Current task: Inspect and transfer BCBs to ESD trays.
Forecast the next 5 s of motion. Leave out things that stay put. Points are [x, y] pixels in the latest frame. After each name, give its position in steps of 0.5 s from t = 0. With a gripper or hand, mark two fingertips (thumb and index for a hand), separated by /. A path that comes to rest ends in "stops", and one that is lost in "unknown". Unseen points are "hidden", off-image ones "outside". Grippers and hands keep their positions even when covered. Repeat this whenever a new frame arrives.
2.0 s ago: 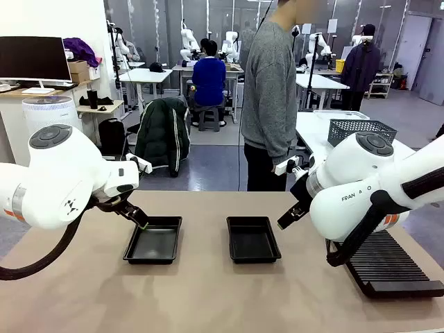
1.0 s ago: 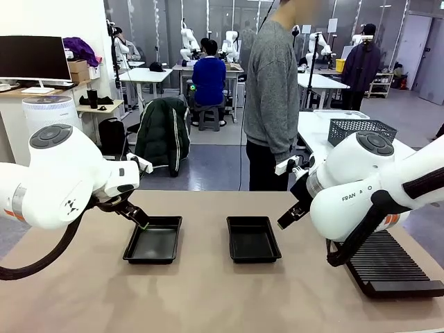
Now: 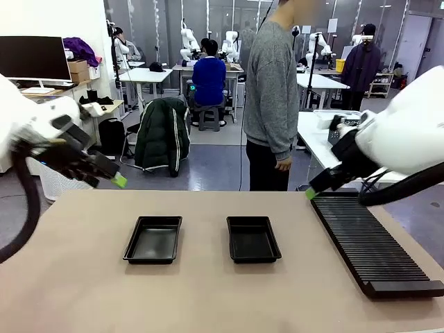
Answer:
green circuit board: hidden hidden hidden hidden hidden hidden hidden hidden hidden [362, 97] [343, 87]
hand on the left: [284, 166]/[275, 168] [310, 142]/[304, 146] [343, 114]/[341, 121] [364, 123]/[362, 130] [366, 132]/[366, 139] [365, 134]/[365, 142] [365, 134]/[365, 141] [366, 127]/[367, 134] [369, 110]/[372, 118] [361, 91]/[366, 101] [344, 88]/[346, 95]
robot's left gripper: [124, 186]/[100, 185] [89, 161]/[72, 173] [57, 147]/[55, 172] [21, 144]/[32, 177] [7, 153]/[24, 187] [3, 156]/[22, 189] [5, 156]/[23, 190] [15, 161]/[30, 197] [23, 165]/[35, 202] stops
robot's right gripper: [330, 189]/[307, 196] [367, 178]/[350, 171] [391, 181]/[386, 159] [405, 180]/[411, 149] [416, 187]/[427, 153] [420, 187]/[431, 154] [421, 188]/[432, 156] [418, 190]/[429, 158] [410, 194]/[418, 162] stops

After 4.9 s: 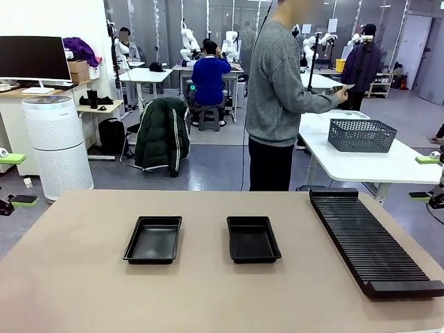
green circuit board: [344, 87] [339, 87] [334, 86] [329, 85] [326, 85] [329, 86] [333, 88] stops
hand on the left: [345, 87]/[348, 95] [342, 89]/[341, 96] [338, 90]/[338, 93] [333, 90]/[334, 90] [330, 91]/[332, 88] [330, 94]/[331, 93] [324, 98]/[325, 103] [329, 96]/[333, 99] [335, 94]/[339, 98] [342, 93]/[344, 99] [344, 93]/[345, 100]

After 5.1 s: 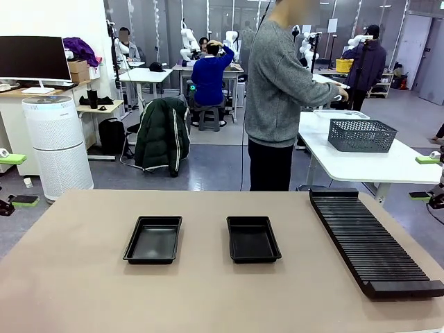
green circuit board: [334, 89] [334, 90] [336, 93] [335, 97] [333, 98] [331, 97] [329, 99] [325, 105] [354, 137] [366, 205] [366, 221]
hand on the left: [343, 93]/[345, 101] [342, 94]/[344, 101] [336, 94]/[338, 99] [333, 96]/[336, 100] [333, 97]/[336, 101] [327, 101]/[329, 105] [301, 122]/[298, 128] [275, 140]/[270, 144] [246, 154]/[242, 158] [240, 160]/[235, 162] [238, 162]/[234, 164]
hand on the right: [332, 87]/[341, 85] [332, 88]/[338, 87] [331, 90]/[339, 87] [329, 93]/[335, 94] [327, 94]/[331, 96] [326, 93]/[331, 95] [329, 96]/[334, 99] [330, 101]/[337, 105] [358, 127]/[364, 132] [368, 194]/[374, 198] [369, 214]/[375, 217]

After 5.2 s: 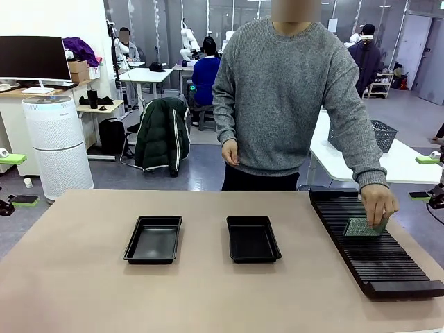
green circuit board: hidden hidden hidden hidden hidden hidden hidden hidden hidden [366, 118] [357, 102]
hand on the left: [237, 163]/[233, 165] [237, 164]/[233, 166] [240, 167]/[236, 169] [255, 165]/[250, 168] [295, 144]/[292, 148] [340, 121]/[338, 126] [365, 126]/[365, 133] [362, 133]/[364, 140] [365, 129]/[365, 136] [373, 111]/[370, 118] [363, 98]/[363, 104]
hand on the right: [370, 222]/[376, 225] [359, 182]/[367, 187] [326, 172]/[332, 177] [301, 167]/[304, 172] [296, 160]/[298, 166] outside outside outside outside outside outside
robot's right gripper: [410, 195]/[417, 162] [410, 195]/[417, 162] [410, 195]/[417, 162] [410, 195]/[417, 162] [420, 176]/[425, 143] [434, 138]/[432, 113] [429, 113]/[432, 109] [427, 117]/outside [424, 123]/outside [424, 121]/outside [410, 134]/[434, 151]

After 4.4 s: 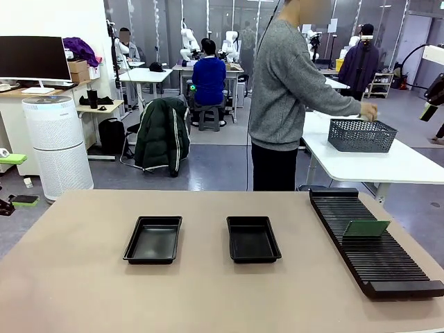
green circuit board: [368, 121] [359, 105] [350, 89] [349, 90] [348, 92] [348, 93] [348, 92] [349, 90] [348, 94] [346, 97] [345, 97]
hand on the left: [375, 113]/[371, 121] [365, 100]/[364, 107] [354, 87]/[357, 94] [353, 90]/[355, 96] [344, 100]/[347, 104] [341, 100]/[343, 104] [343, 99]/[346, 101] [350, 92]/[354, 94] [345, 93]/[351, 101] [344, 94]/[348, 101] [343, 94]/[348, 100]
hand on the right: outside outside [345, 85]/[352, 83] [344, 87]/[353, 82] [338, 92]/[354, 81] [338, 93]/[354, 81] [338, 93]/[354, 82] [338, 91]/[348, 87] [336, 91]/[343, 90] [334, 91]/[340, 92] [334, 91]/[340, 92]
robot's right gripper: [424, 121]/outside [415, 130]/[440, 147] [397, 150]/[419, 168] [386, 170]/[405, 188] [378, 185]/[394, 204] [372, 198]/[387, 218] [368, 205]/[382, 226] [367, 210]/[379, 232] [367, 212]/[378, 234] [367, 214]/[376, 236] [366, 216]/[373, 235]

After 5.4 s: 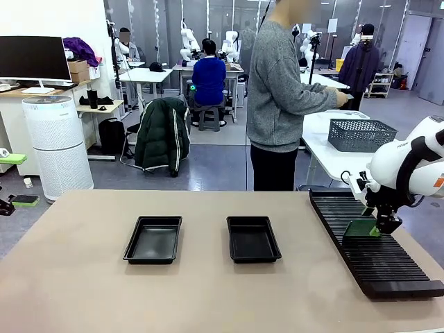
green circuit board: [366, 229] [366, 229] [366, 229] [366, 229] [366, 229] [366, 229] [366, 228] [370, 223] [383, 199] [401, 180] [428, 194]
green circuit board: [345, 97] [346, 96] [347, 96] [349, 95] [351, 94] [347, 96] [332, 103] [316, 122] [340, 120] [357, 138] [367, 182]
hand on the left: [343, 94]/[348, 100] [354, 92]/[357, 96] [356, 91]/[358, 98] [356, 88]/[360, 96] [356, 86]/[361, 95] [350, 88]/[355, 96] [334, 97]/[337, 102] [305, 120]/[304, 128] [256, 149]/[253, 155] [240, 159]/[237, 165] [240, 165]/[238, 171]
hand on the right: [334, 91]/[340, 92] outside outside outside outside outside [333, 103]/[336, 108] [321, 119]/[325, 124] [338, 118]/[343, 123] [358, 134]/[365, 137] [367, 175]/[374, 177]
robot's right gripper: [366, 217]/[372, 234] [366, 220]/[372, 233] [367, 222]/[371, 232] [367, 223]/[370, 230] [368, 225]/[370, 228] [368, 225]/[369, 226] [368, 225]/[369, 225] [372, 219]/[372, 220] [384, 194]/[384, 194] [407, 169]/[407, 169] [425, 182]/[425, 182]

